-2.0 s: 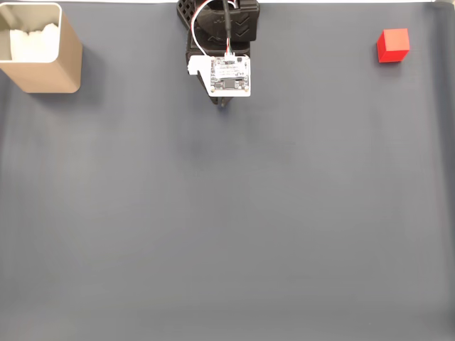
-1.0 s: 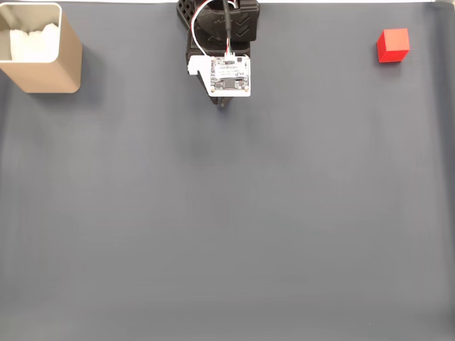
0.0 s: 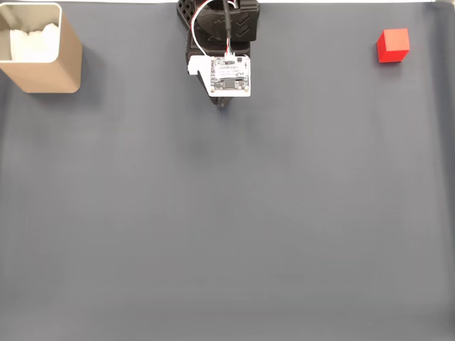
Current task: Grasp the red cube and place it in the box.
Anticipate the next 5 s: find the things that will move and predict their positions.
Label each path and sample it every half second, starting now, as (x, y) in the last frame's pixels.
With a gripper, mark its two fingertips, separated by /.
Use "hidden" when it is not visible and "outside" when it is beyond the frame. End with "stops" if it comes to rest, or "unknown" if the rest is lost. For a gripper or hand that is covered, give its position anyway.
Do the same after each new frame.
black robot gripper: (216, 104)/(223, 107) (219, 110)/(226, 113) (222, 117)/(229, 119) (231, 123)/(239, 124) (272, 114)/(281, 112) (320, 90)/(328, 85) (345, 64)/(351, 58) (364, 37)/(367, 30) (376, 20)/(376, 8) (382, 29)/(379, 4) (390, 41)/(383, 3)

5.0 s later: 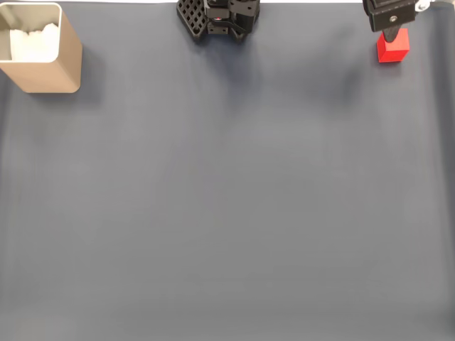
red cube: (393, 45) (393, 45) (393, 45) (393, 45) (393, 45) (393, 45) (393, 45) (393, 45) (393, 43) (386, 47) (357, 74)
black robot gripper: (390, 41)/(383, 3) (392, 59)/(385, 17) (394, 67)/(387, 26) (397, 68)/(390, 27) (400, 63)/(392, 23) (396, 60)/(389, 21) (390, 61)/(385, 26) (390, 59)/(388, 31) (392, 55)/(390, 31) (385, 60)/(386, 36) (352, 85)/(361, 63)

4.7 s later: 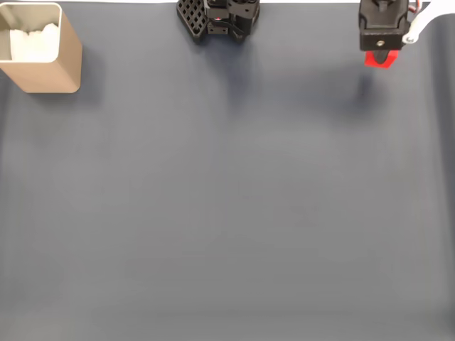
red cube: (382, 51) (341, 89) (300, 126) (241, 134) (174, 134) (102, 113) (45, 77) (28, 49) (11, 22) (10, 12) (16, 10)
black robot gripper: (380, 63)/(382, 39) (333, 99)/(347, 79) (285, 134)/(312, 119) (225, 139)/(257, 136) (157, 136)/(194, 145) (87, 109)/(119, 129) (35, 68)/(55, 95) (22, 39)/(33, 68) (9, 11)/(12, 40) (11, 2)/(10, 29) (16, 0)/(16, 26)

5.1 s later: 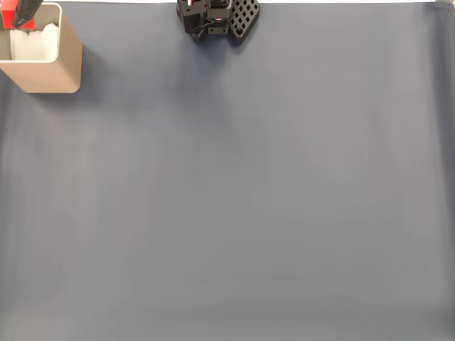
red cube: (16, 10) (15, 10) (43, 58) (39, 55) (39, 55) (39, 55) hidden (39, 55) stops
black robot gripper: (16, 0)/(16, 26) (16, 0)/(15, 26) (16, 0)/(15, 45) (16, 0)/(16, 55) (16, 10)/(18, 43) (16, 19)/(20, 32) (51, 92)/(57, 101) (153, 155)/(162, 159) (190, 154)/(198, 157) (207, 139)/(214, 142) (214, 128)/(221, 130)

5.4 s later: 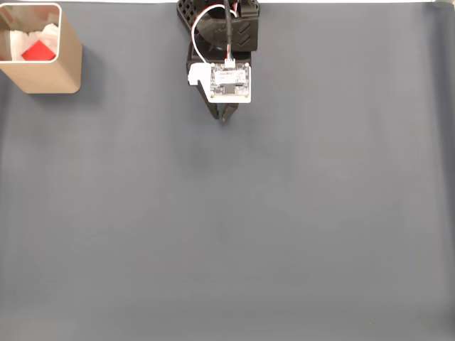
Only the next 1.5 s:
black robot gripper: (217, 119)/(224, 121) (216, 104)/(223, 107) stops

